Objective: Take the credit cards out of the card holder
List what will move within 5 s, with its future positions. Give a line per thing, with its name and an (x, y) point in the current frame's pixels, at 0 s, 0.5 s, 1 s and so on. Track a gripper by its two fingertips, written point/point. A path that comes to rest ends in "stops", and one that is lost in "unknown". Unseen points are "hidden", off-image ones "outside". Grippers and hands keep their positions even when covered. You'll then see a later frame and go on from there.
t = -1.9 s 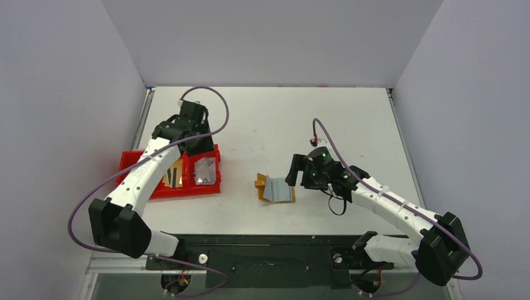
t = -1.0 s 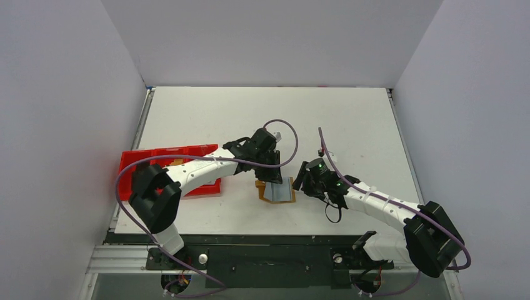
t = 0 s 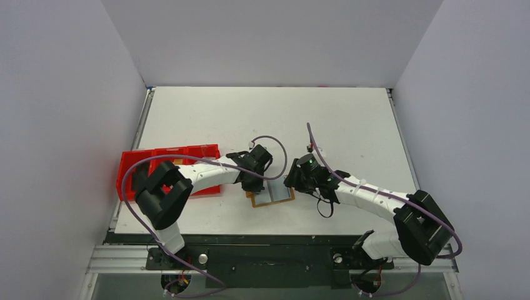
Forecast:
robot's left gripper: (258, 191)/(259, 191) (260, 191)/(261, 191) (261, 191)/(262, 191) (261, 191)/(262, 191) (257, 186)/(258, 186) (252, 183)/(254, 183) (259, 186)/(261, 186) (268, 189)/(269, 189) (270, 189)/(272, 189) stops
robot's right gripper: (285, 182)/(296, 186) (284, 187)/(288, 188) (280, 186)/(283, 187) (278, 187)/(280, 188) (276, 188)/(278, 189) (262, 190)/(264, 190) (261, 191)/(264, 191) (274, 185)/(278, 186) (282, 186)/(289, 187) stops

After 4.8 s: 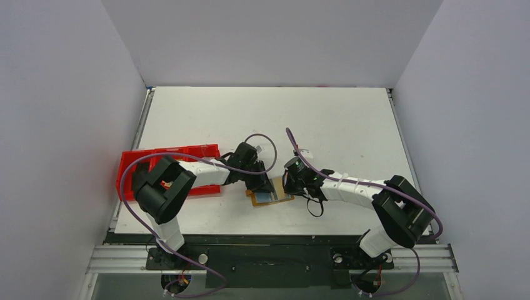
robot's left gripper: (271, 191)/(273, 189) (273, 189)/(273, 188) (270, 188)/(271, 188) (268, 189)/(269, 188) (266, 189)/(267, 189) (263, 189)/(263, 188) (258, 190)/(259, 190) (274, 196)/(275, 196) (277, 195)/(278, 195) (276, 194)/(277, 194) (273, 192)/(274, 192)
robot's right gripper: (284, 189)/(287, 189) (285, 188)/(288, 189) (287, 187)/(288, 187) (289, 188)/(291, 188) (289, 188)/(291, 188) (289, 188)/(290, 188) (290, 188)/(292, 188) (292, 187)/(299, 188) (291, 193)/(296, 194) (291, 191)/(294, 192) (288, 189)/(292, 189)

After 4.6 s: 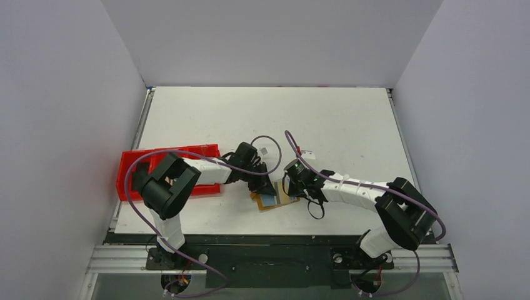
tan card holder with blue sleeves: (277, 196) (274, 193) (272, 191) (271, 191) (271, 191) (271, 191) (270, 190) (268, 189) stops
gold credit card with black stripe: (283, 193) (280, 191) (277, 189) (277, 188) (277, 188) (277, 188) (275, 188) (272, 187) stops
robot's left gripper: (275, 194)/(276, 193) (272, 191)/(272, 191) (267, 190)/(268, 190) (265, 191)/(267, 191) (266, 192)/(269, 190) (270, 190)/(271, 190) (267, 190)/(268, 189) (264, 191)/(265, 190) (260, 192)/(261, 191) stops
robot's right gripper: (290, 191)/(294, 191) (288, 188)/(292, 188) (286, 187)/(290, 187) (285, 186)/(289, 186) (285, 186)/(289, 187) (285, 186)/(289, 186) (286, 185)/(289, 186) (285, 185)/(288, 185) stops

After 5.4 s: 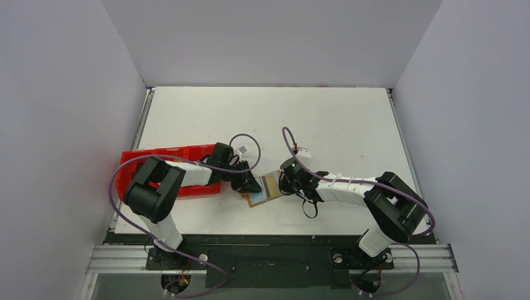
robot's left gripper: (259, 190)/(261, 189) (261, 183)/(264, 181) (263, 181)/(265, 179) (265, 179)/(266, 177) (269, 177)/(270, 177) (270, 180)/(271, 180) (262, 181)/(262, 180) (260, 183)/(261, 183) (266, 181)/(266, 181) (269, 178)/(270, 178) (270, 178)/(271, 177)

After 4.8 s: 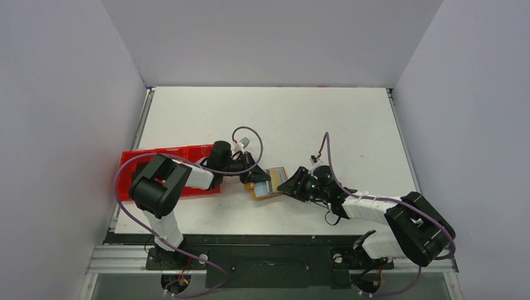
robot's right gripper: (278, 187)/(284, 191) (278, 184)/(281, 187) (280, 184)/(282, 186) (281, 185)/(282, 185) (288, 187)/(289, 188) (282, 186)/(286, 189) (280, 187)/(282, 189) (281, 187)/(281, 188) (284, 189)/(285, 190) (287, 191)/(288, 191) (289, 191)/(290, 191)

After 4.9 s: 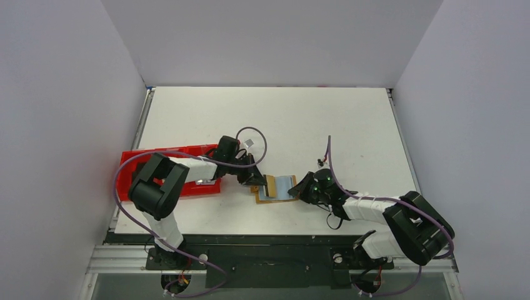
gold credit card with black stripe: (270, 186) (263, 183) (255, 177) hidden (173, 173) stops
robot's left gripper: (266, 183)/(267, 183) (260, 180)/(261, 180) (254, 177)/(255, 177) (211, 156)/(212, 156) (166, 161)/(167, 161) (165, 168)/(170, 168) (167, 167)/(178, 166) (235, 167)/(239, 167) (259, 186)/(260, 186) (261, 193)/(262, 193) (263, 193)/(264, 193)
robot's right gripper: (289, 191)/(290, 191) (289, 190)/(290, 191) (282, 181)/(295, 187) (284, 178)/(300, 184) (286, 180)/(302, 185) (286, 179)/(303, 184) (285, 183)/(302, 187) (280, 186)/(291, 188) (285, 185)/(287, 186) (287, 186)/(288, 187) (278, 187)/(280, 187)

